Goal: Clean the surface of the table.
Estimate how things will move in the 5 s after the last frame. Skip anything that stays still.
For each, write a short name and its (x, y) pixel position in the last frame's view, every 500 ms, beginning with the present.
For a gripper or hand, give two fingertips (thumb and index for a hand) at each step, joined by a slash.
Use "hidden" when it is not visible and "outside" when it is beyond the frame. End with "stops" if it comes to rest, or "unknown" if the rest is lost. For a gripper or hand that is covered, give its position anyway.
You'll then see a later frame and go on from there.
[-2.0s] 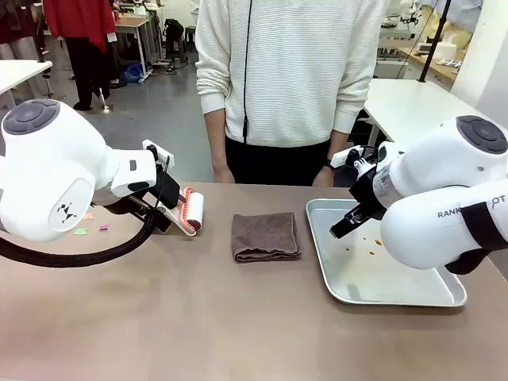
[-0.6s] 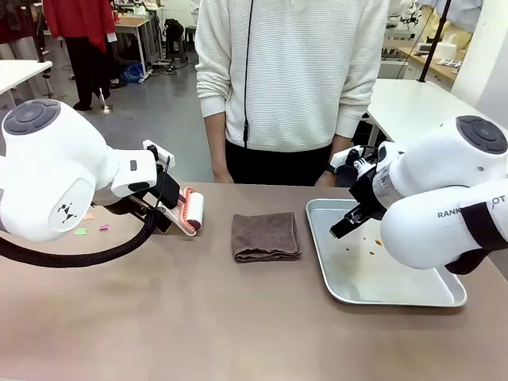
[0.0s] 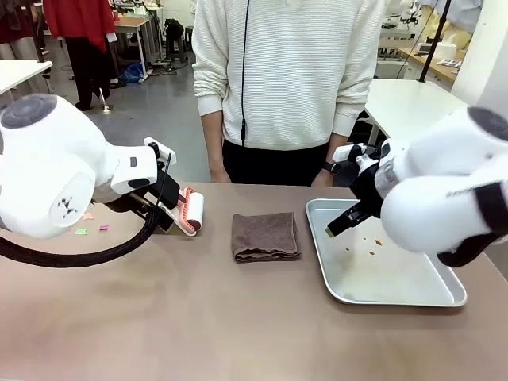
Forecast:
robot's left gripper: (168, 230)/(140, 212) (110, 192)/(83, 186) outside outside outside outside (23, 131)/(22, 157) (102, 146)/(87, 161) (130, 168)/(111, 179) (133, 166)/(114, 177) (139, 171)/(120, 182)
robot's right gripper: (355, 217)/(329, 232) (413, 200)/(389, 197) outside outside outside outside (447, 164)/(428, 139) (348, 186)/(317, 179) (310, 221)/(280, 218) (307, 227)/(276, 224) (303, 227)/(272, 223)

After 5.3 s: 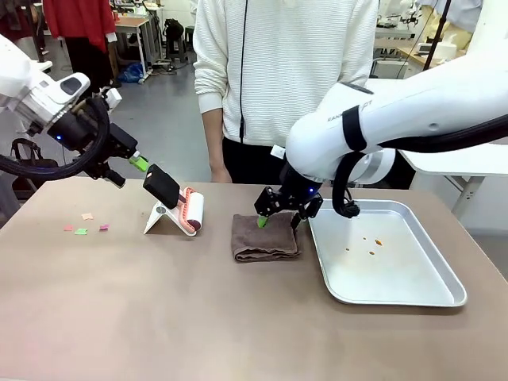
lint roller with black handle: (176, 198) (176, 198) (176, 198) (176, 198) (176, 198) (176, 198) (176, 198) (176, 198) (175, 183) (160, 170) (124, 171)
brown folded towel: (266, 237) (266, 237) (266, 237) (266, 237) (266, 237) (265, 237) (264, 237) (263, 237) (262, 227) (261, 201) (308, 194)
robot's left gripper: (147, 171)/(126, 185) (160, 168)/(138, 185) (168, 172)/(146, 188) (168, 172)/(146, 189) (167, 177)/(150, 190) (162, 184)/(159, 185) (162, 182)/(157, 186) (162, 182)/(157, 186) (162, 167)/(156, 172) (145, 152)/(141, 157) (86, 150)/(85, 159)
robot's right gripper: (292, 228)/(261, 225) (290, 226)/(259, 225) (300, 229)/(268, 227) (301, 238)/(269, 237) (297, 239)/(269, 238) (284, 240)/(279, 240) (283, 240)/(277, 240) (281, 240)/(279, 240) (278, 228)/(276, 228) (272, 188)/(270, 187) (310, 181)/(310, 179)

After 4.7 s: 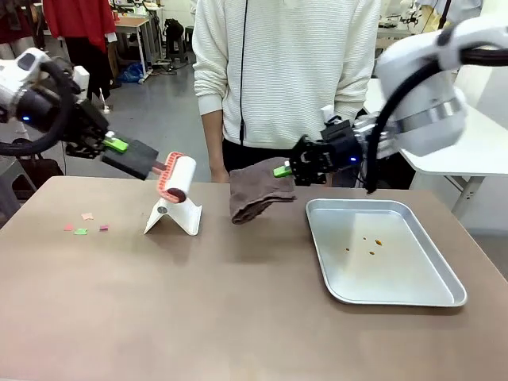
lint roller with black handle: (151, 167) (106, 173) (62, 179) (17, 185) (15, 187) stops
brown folded towel: (261, 188) (339, 198) (416, 208) (494, 217) (494, 225) (494, 225) (494, 225) (494, 225) (494, 225) (486, 225) (456, 225)
hand on the right: (310, 190)/(317, 201) (310, 190)/(316, 201) (309, 190)/(316, 201) (308, 190)/(315, 201) (307, 190)/(314, 201) (306, 190)/(314, 200) (301, 183)/(308, 189) (331, 160)/(354, 182) (334, 154)/(359, 182) (332, 153)/(355, 180) (330, 151)/(354, 179)
robot's left gripper: (129, 151)/(127, 157) (54, 152)/(54, 161) outside outside outside outside stops
robot's right gripper: (275, 178)/(274, 176) (348, 178)/(348, 176) (473, 166)/(475, 164) outside outside outside outside outside outside outside (487, 211)/(488, 209)

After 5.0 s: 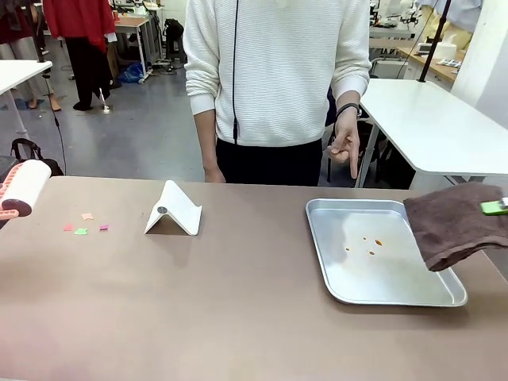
brown folded towel: (456, 225) (425, 227) (414, 220) (414, 223) (391, 238) (376, 243) (365, 244) (355, 244) (373, 239) (390, 234) (398, 205)
hand on the left: (225, 189)/(219, 199) (225, 189)/(219, 199) (226, 189)/(220, 199) (226, 189)/(220, 199) (221, 190)/(216, 200) (214, 190)/(209, 201) (212, 190)/(206, 200) (210, 190)/(204, 200) (219, 189)/(212, 200) (232, 188)/(225, 199) (236, 189)/(229, 199)
hand on the right: (330, 151)/(354, 179) (330, 152)/(354, 179) (330, 152)/(354, 181) (330, 153)/(353, 182) (313, 149)/(310, 162) (309, 188)/(317, 198) (307, 188)/(315, 198) (306, 188)/(314, 198) (308, 189)/(315, 199) (315, 190)/(322, 200) (318, 190)/(324, 201)
robot's right gripper: (487, 211)/(488, 209) (442, 215)/(442, 214) (424, 211)/(423, 210) (422, 215)/(420, 215) (395, 238)/(393, 238) (376, 247)/(374, 246) (346, 251)/(344, 251) (347, 251)/(346, 251) (378, 244)/(377, 243) (392, 238)/(391, 238) (400, 187)/(400, 185)

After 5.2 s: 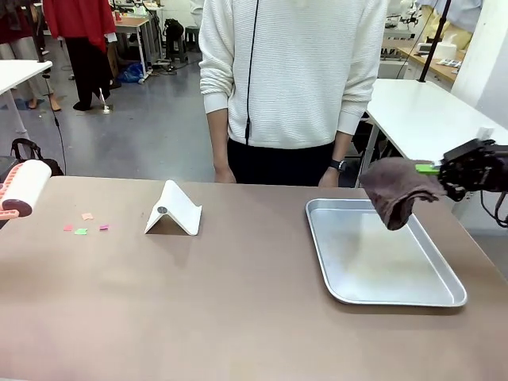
lint roller with black handle: (16, 189) (16, 189) (16, 189) (16, 189) (16, 189) (16, 189) (16, 190) (18, 197) (20, 204) (24, 212) (31, 217)
brown folded towel: (401, 190) (453, 181) (500, 194) (501, 209) stops
robot's right gripper: (413, 174)/(413, 172) (488, 161)/(490, 159) outside outside stops

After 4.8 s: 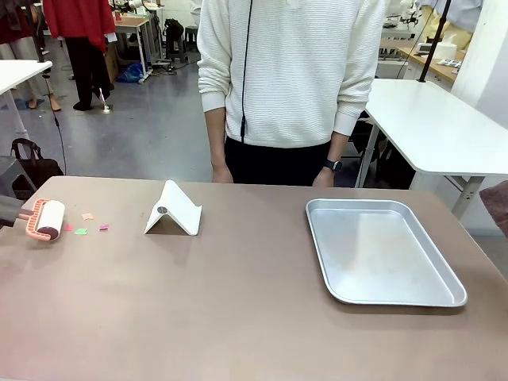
lint roller with black handle: (27, 216) (37, 217) (57, 214) (78, 211) (88, 190) (59, 165) (20, 182) (9, 187) (13, 186) (13, 187) (16, 183)
pink paper scrap: (68, 227) hidden hidden (125, 217) (129, 199) (101, 168) (48, 182) (33, 188) (37, 186) (37, 186) (42, 183)
green paper scrap: (81, 231) (81, 231) hidden (118, 214) (124, 196) (90, 166) (30, 179) (15, 186) (20, 183) (20, 184) (25, 181)
peach paper scrap: (87, 216) (87, 216) hidden (118, 200) (124, 179) (92, 146) (37, 155) (20, 163) (25, 160) (25, 161) (30, 157)
robot's left gripper: outside (0, 206)/outside (27, 204)/(24, 211) (51, 201)/(48, 208) (67, 184)/(66, 190) (2, 141)/(7, 150) outside outside outside outside outside

